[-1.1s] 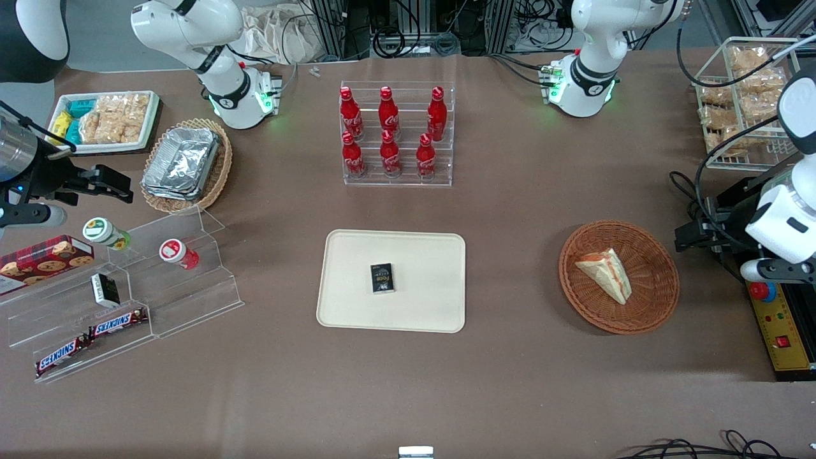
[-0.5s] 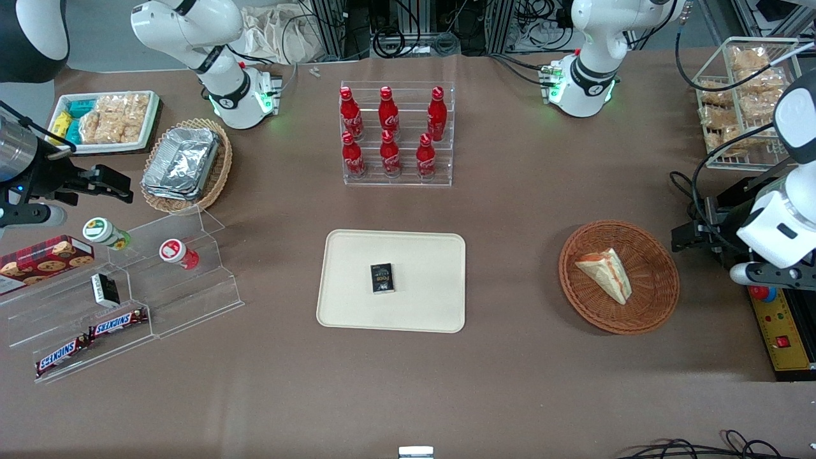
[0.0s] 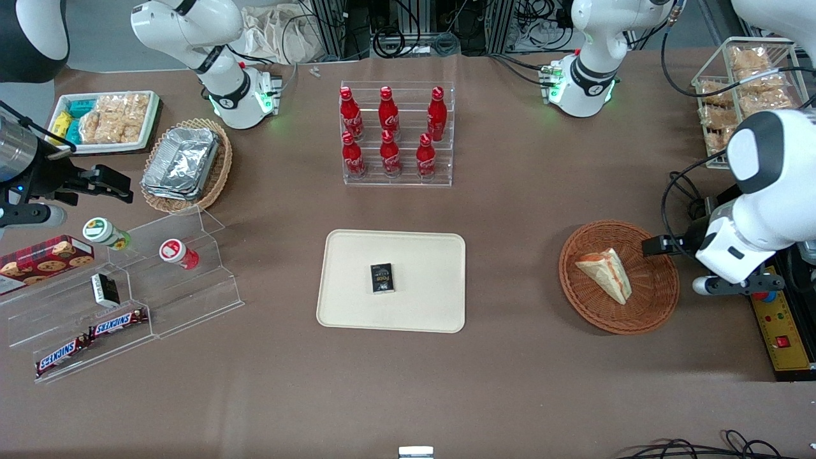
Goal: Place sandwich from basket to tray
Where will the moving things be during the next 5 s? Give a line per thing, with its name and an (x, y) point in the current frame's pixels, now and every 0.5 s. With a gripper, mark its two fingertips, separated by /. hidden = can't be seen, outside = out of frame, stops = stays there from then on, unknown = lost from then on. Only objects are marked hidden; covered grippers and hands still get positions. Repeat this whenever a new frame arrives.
wrapped triangular sandwich: (607, 273) (607, 273) (607, 273) (607, 273) (606, 267) (606, 261) (568, 265) (525, 271) (486, 275) (452, 278) hidden
gripper: (645, 259)/(686, 256) (622, 276)/(654, 262) (613, 290)/(637, 271) (604, 291)/(626, 272) (602, 285)/(616, 273) (605, 268)/(611, 263) (631, 247)/(639, 242) (548, 250)/(557, 248) (463, 262)/(471, 264) (442, 274)/(450, 276) (433, 275)/(460, 280)

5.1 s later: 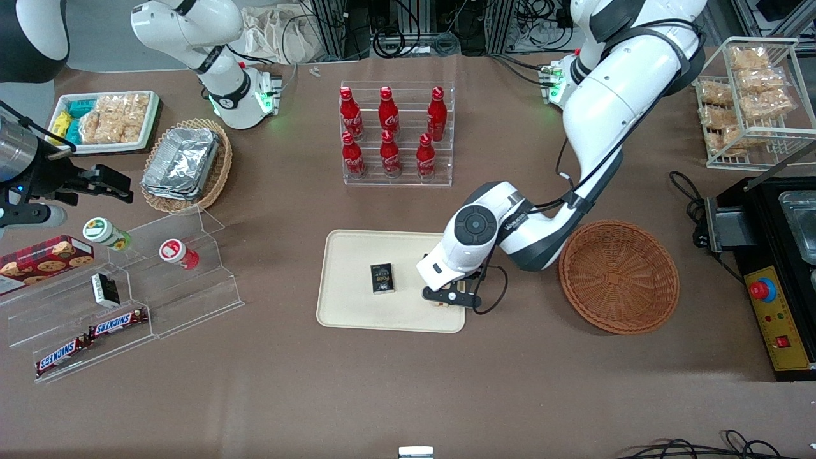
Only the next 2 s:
gripper: (432, 276)/(465, 281) (496, 277)/(538, 277) (623, 258)/(673, 251) (670, 246)/(722, 243) (689, 238)/(742, 237)

